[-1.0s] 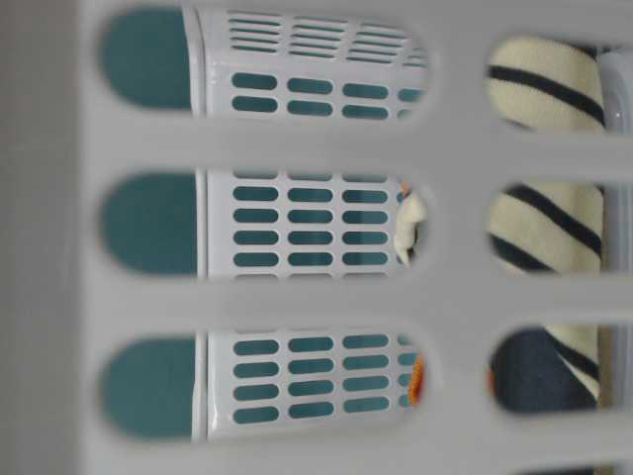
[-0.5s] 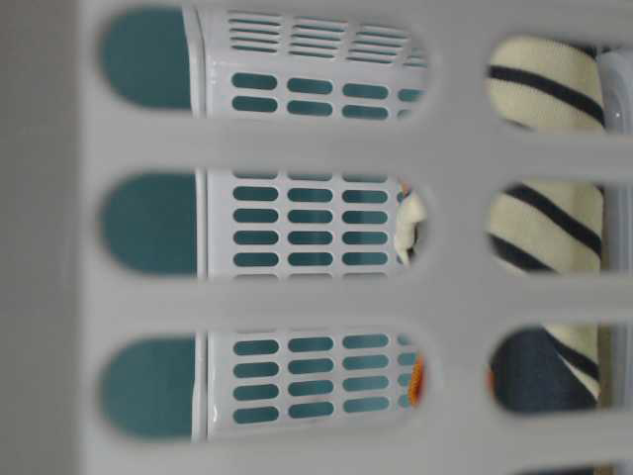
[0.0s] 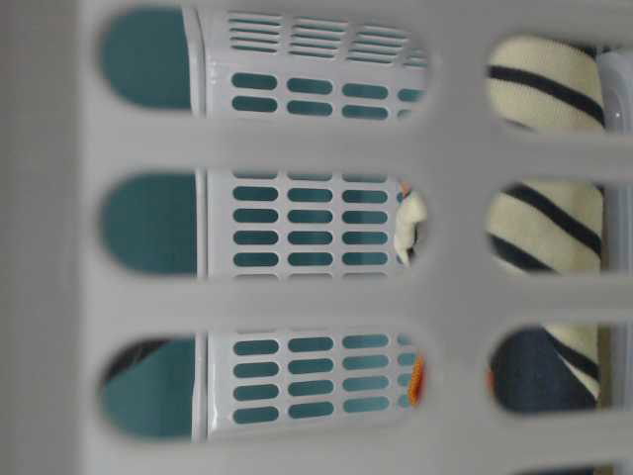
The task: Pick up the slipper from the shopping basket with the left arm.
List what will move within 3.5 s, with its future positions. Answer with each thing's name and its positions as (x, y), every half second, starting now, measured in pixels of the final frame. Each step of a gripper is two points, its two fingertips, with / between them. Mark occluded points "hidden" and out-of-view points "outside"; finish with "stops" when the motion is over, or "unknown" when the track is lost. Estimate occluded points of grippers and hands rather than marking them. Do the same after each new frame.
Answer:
cream and navy striped slipper: (524, 259) (524, 259) (524, 260) (442, 263) (248, 268) (92, 272) (84, 274) (77, 275)
black robot gripper: (186, 305)/(192, 319) (283, 168)/(283, 191) (388, 110)/(379, 177) (437, 115)/(427, 200) outside outside outside outside

